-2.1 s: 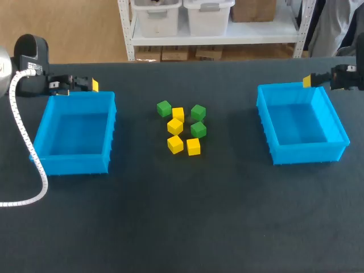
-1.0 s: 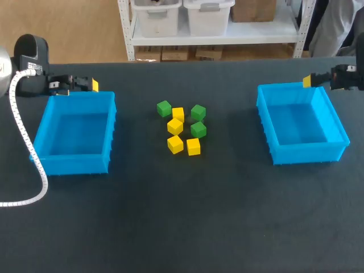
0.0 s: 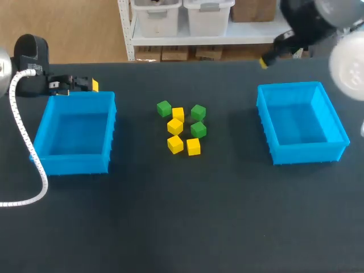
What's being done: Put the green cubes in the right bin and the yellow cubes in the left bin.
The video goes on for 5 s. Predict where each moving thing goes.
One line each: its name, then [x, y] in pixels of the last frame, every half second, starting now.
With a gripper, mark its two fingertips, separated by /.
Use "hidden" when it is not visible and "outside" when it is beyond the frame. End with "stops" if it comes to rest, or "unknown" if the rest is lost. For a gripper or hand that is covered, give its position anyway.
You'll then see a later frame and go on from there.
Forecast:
green cube: [198, 113] [198, 113] [198, 113] [198, 113] [198, 113] [198, 113] [200, 112] [209, 104] [232, 89] [268, 83] [292, 99]
robot's right gripper: [265, 65]/[292, 51] [228, 80]/[253, 63] [209, 101]/[233, 85] [198, 114]/[220, 97] [192, 120]/[212, 102] [191, 122]/[210, 105] [193, 119]/[205, 108] [202, 110]/[209, 104] [224, 89]/[232, 84] [264, 86]/[274, 81] [293, 103]/[304, 99]

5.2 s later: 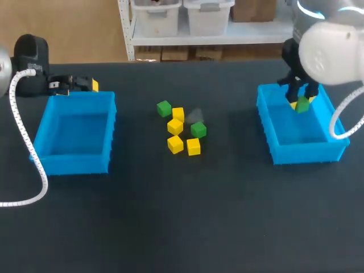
green cube: [302, 105] [293, 113] [287, 119] stops
green cube: [198, 130] [198, 130] [198, 130] [198, 130] [198, 130] [198, 130] [198, 130] [198, 130] [203, 126] [214, 113] [236, 97]
robot's right gripper: [295, 107]/[306, 104] [285, 108]/[309, 100] [260, 100]/[289, 87] [226, 104]/[253, 90] [207, 115]/[234, 105] [197, 126]/[223, 115] [192, 133]/[219, 122] [191, 135]/[215, 124] [198, 130]/[207, 126] [207, 115]/[216, 111] [230, 97]/[240, 93]

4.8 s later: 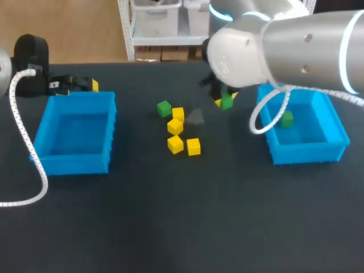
green cube: [225, 102] [253, 89] [287, 96] [301, 102] [303, 123] [304, 123] [304, 123] [304, 123] hidden hidden hidden
robot's right gripper: [220, 104]/[230, 100] [248, 91]/[259, 87] [281, 98]/[293, 96] [294, 102]/[307, 100] [263, 90]/[294, 82] [224, 84]/[252, 71] [193, 87]/[217, 72] [174, 98]/[195, 82] [163, 104]/[185, 89] [154, 111]/[177, 98] [152, 115]/[175, 102]

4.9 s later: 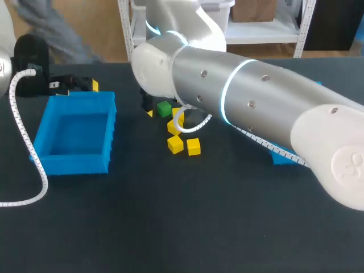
green cube: [164, 109] [165, 110] [174, 97] [190, 86] [231, 81] [272, 76] [287, 89] [296, 106] [297, 108] [296, 107] [296, 105]
robot's right gripper: [152, 114]/[175, 101] [161, 115]/[171, 109] [167, 110]/[175, 106] [182, 86]/[191, 82] [218, 73]/[228, 70] [266, 75]/[277, 73] [293, 87]/[304, 86] [298, 94]/[311, 94] [285, 95]/[318, 94] stops

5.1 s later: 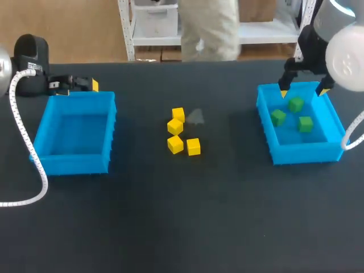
robot's left gripper: [67, 92]/[95, 89] [71, 87]/[98, 86] [94, 79]/[120, 86] [128, 79]/[153, 92] [150, 85]/[170, 101] [160, 95]/[178, 114] [165, 104]/[183, 122] [166, 106]/[183, 125] [167, 107]/[185, 125] [171, 111]/[184, 124] [176, 113]/[182, 119]

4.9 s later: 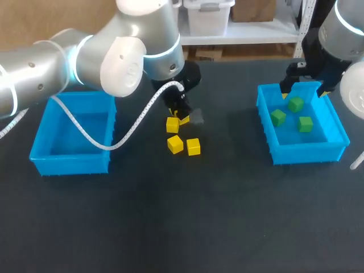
yellow cube: [180, 117] [178, 104] [143, 88] [115, 98] [88, 109] [71, 133] [70, 142] stops
robot's left gripper: [175, 114]/[181, 120] [172, 102]/[179, 107] [135, 85]/[143, 90] [93, 86]/[102, 91] [70, 107]/[79, 112] [60, 112]/[79, 121] [84, 96]/[109, 112] [124, 97]/[143, 116] [152, 104]/[167, 124] [157, 107]/[172, 127] [160, 112]/[174, 132]

